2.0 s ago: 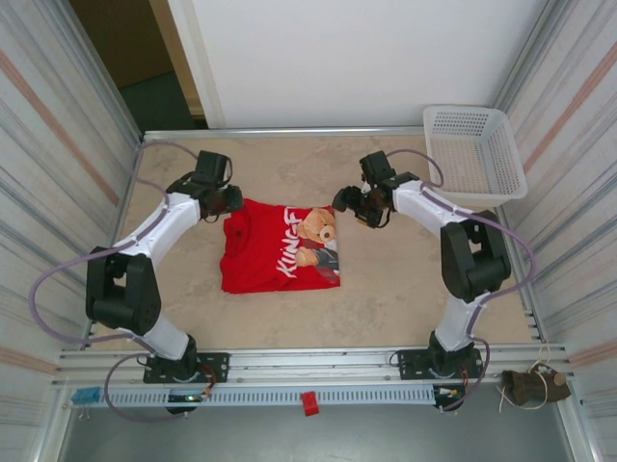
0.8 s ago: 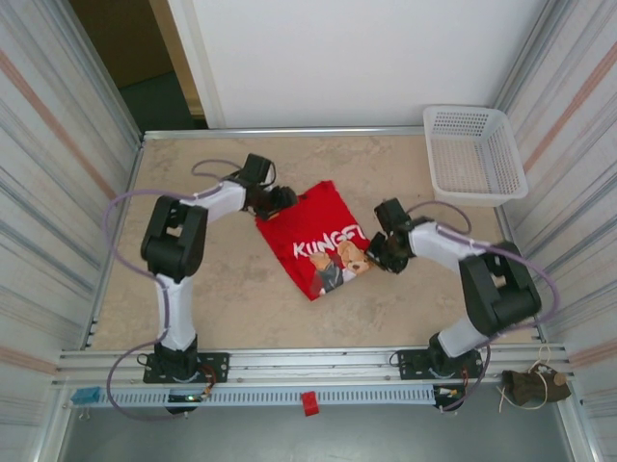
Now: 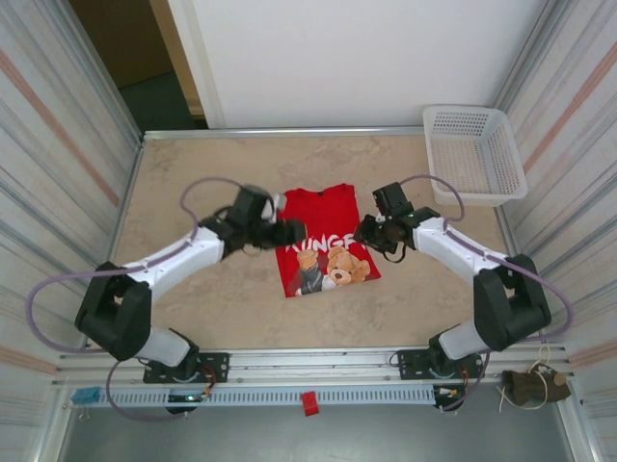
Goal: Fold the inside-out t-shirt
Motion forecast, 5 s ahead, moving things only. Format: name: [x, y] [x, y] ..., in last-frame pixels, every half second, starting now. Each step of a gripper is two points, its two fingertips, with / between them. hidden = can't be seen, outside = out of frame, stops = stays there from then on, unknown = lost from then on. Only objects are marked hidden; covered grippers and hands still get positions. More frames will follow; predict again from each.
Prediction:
robot's left gripper: [289, 238]/[305, 235] [295, 267]/[312, 264] [270, 204]/[287, 198] [275, 221]/[288, 217] [280, 214]/[280, 214] [268, 207]/[278, 204] [272, 207]/[281, 204] [281, 203]/[281, 203] [277, 195]/[277, 195] [255, 198]/[270, 192] [299, 250]/[313, 244]
robot's right gripper: [358, 238]/[365, 241] [360, 270]/[363, 271] [349, 247]/[354, 248] [348, 267]/[353, 268] [348, 270]/[352, 271] [349, 270]/[352, 271] [349, 270]/[353, 271] [349, 271]/[353, 272] [349, 271]/[352, 272] [350, 226]/[355, 229] [343, 211]/[346, 214]

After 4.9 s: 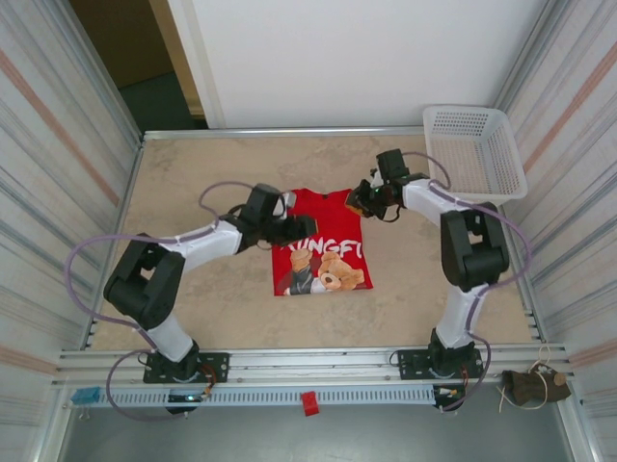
red printed t-shirt: [320, 243] [319, 245] [317, 249] [317, 249] [317, 249] [317, 249] [317, 249] [318, 248] [316, 239] [315, 191] [319, 175]
robot's left gripper: [302, 235]/[316, 230] [294, 261]/[308, 256] [269, 215]/[287, 207] [263, 213]/[280, 206] [272, 210]/[288, 204] [280, 212]/[296, 206] [285, 212]/[297, 208] [290, 211]/[296, 209] [294, 208]/[294, 208] [289, 158]/[289, 158] [285, 129]/[285, 129]
robot's right gripper: [347, 204]/[351, 207] [346, 220]/[349, 222] [361, 188]/[377, 200] [355, 204]/[373, 215] [352, 206]/[368, 216] [336, 207]/[352, 216] [337, 207]/[352, 216] [338, 208]/[346, 213] [342, 211]/[343, 212] [344, 163]/[345, 163] [353, 131]/[354, 132]

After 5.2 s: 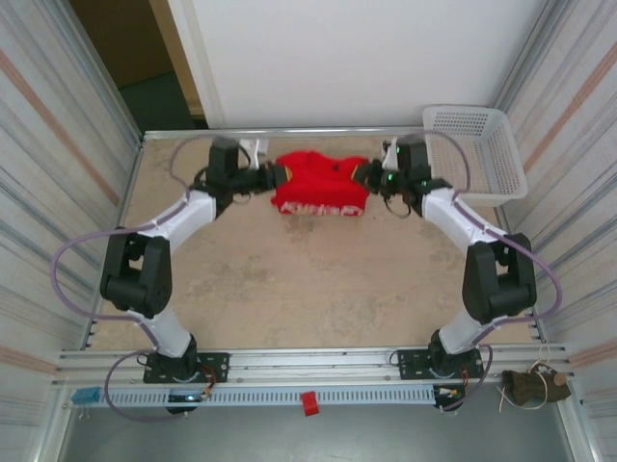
red printed t-shirt: [321, 184] [322, 230] [321, 226] [320, 226] [320, 227] [320, 227] [320, 227] [320, 227] [319, 227] [288, 219] [248, 210]
robot's left gripper: [290, 175]/[291, 175] [290, 224]/[290, 224] [290, 217]/[290, 217] [267, 207]/[286, 204] [297, 227]/[312, 223] [299, 210]/[313, 205] [291, 202]/[303, 196] [277, 196]/[294, 191] [275, 239]/[293, 234] [293, 233]/[298, 231] [241, 206]/[242, 206]
robot's right gripper: [352, 175]/[353, 176] [355, 222]/[356, 223] [352, 212]/[353, 213] [360, 197]/[370, 201] [349, 224]/[349, 224] [350, 200]/[350, 200] [347, 208]/[347, 208] [350, 192]/[355, 195] [346, 228]/[351, 231] [347, 233]/[351, 235] [354, 211]/[366, 217]

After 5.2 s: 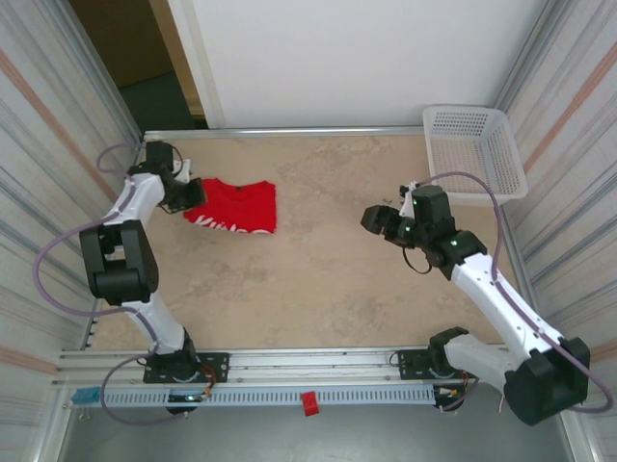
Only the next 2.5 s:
red printed t-shirt: [232, 206] [208, 204] [194, 202] stops
robot's left gripper: [203, 201]/[204, 201] [170, 197]/[171, 197] [141, 187]/[173, 184] [186, 187]/[225, 191] [188, 226]/[222, 228] [188, 217]/[220, 219]
robot's right gripper: [364, 217]/[380, 224] [379, 238]/[398, 246] [381, 234]/[410, 246] [414, 210]/[448, 223] [423, 215]/[457, 221] [417, 214]/[449, 218]

